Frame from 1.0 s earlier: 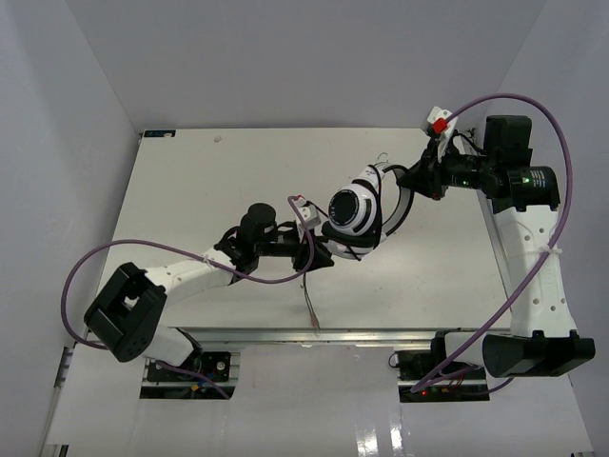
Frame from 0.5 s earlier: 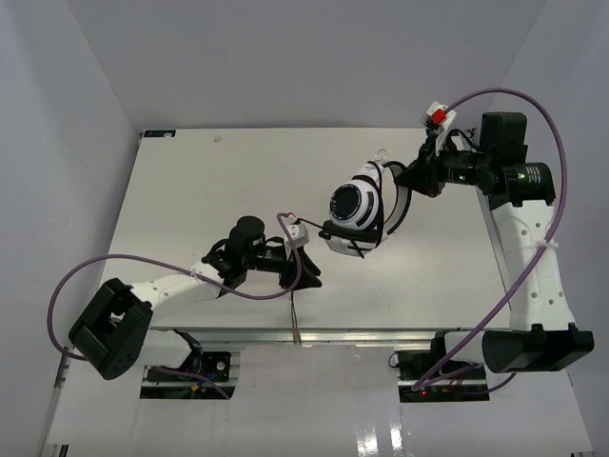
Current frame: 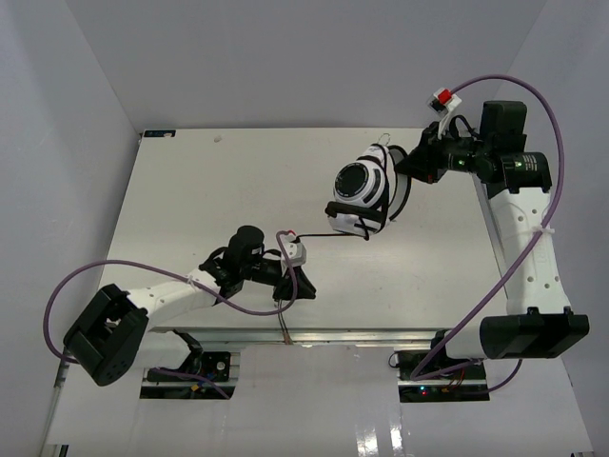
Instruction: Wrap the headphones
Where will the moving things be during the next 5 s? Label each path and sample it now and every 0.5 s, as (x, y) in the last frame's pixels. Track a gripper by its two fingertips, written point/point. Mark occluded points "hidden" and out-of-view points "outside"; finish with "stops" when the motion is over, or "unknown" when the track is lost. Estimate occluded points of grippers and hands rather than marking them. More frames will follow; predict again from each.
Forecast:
white and black wired headphones: (368, 191) (373, 176) (379, 186) (378, 226) (369, 250) (363, 232) (362, 228) (362, 229) (364, 230) (369, 236) (373, 234)
robot's left gripper: (316, 292)/(316, 297) (322, 320)/(322, 320) (312, 288)/(312, 288) (314, 260)/(315, 264) (313, 249)/(314, 262) (308, 289)/(309, 304) (311, 296)/(311, 307) (321, 303)/(321, 303) (296, 276)/(296, 276) (284, 207)/(284, 207) (316, 176)/(316, 176)
robot's right gripper: (395, 166)/(396, 165) (402, 155)/(403, 154) (407, 157)/(409, 156) (391, 192)/(392, 191) (387, 212)/(388, 210) (384, 197)/(385, 196) (384, 198)/(385, 197) (384, 196)/(385, 195) (385, 195)/(386, 194) (399, 212)/(400, 211) (408, 205)/(410, 204)

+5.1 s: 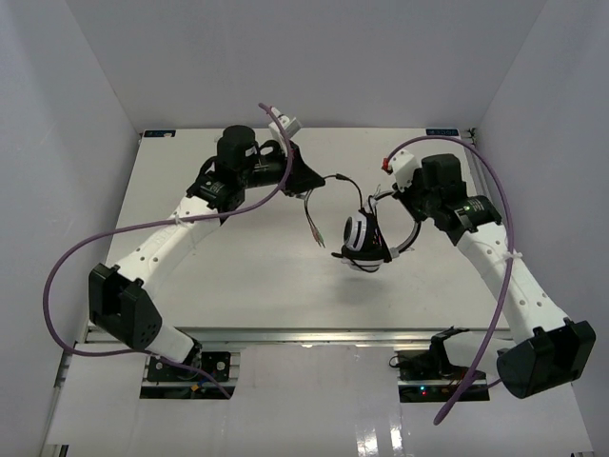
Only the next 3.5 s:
white and black wired headphones: (374, 234) (367, 214) (362, 213) (355, 211) (346, 204) (340, 207) stops
robot's left gripper: (324, 181)/(324, 181) (361, 225)/(361, 225) (362, 259)/(362, 259) (355, 254)/(358, 256) (335, 248)/(344, 251) (323, 238)/(343, 247) (282, 233)/(306, 252) (259, 249)/(283, 270)
robot's right gripper: (408, 203)/(410, 202) (405, 181)/(407, 181) (396, 205)/(398, 205) (390, 216)/(392, 216) (381, 203)/(382, 203) (363, 200)/(382, 201) (380, 204)/(407, 196) (410, 232)/(442, 221)

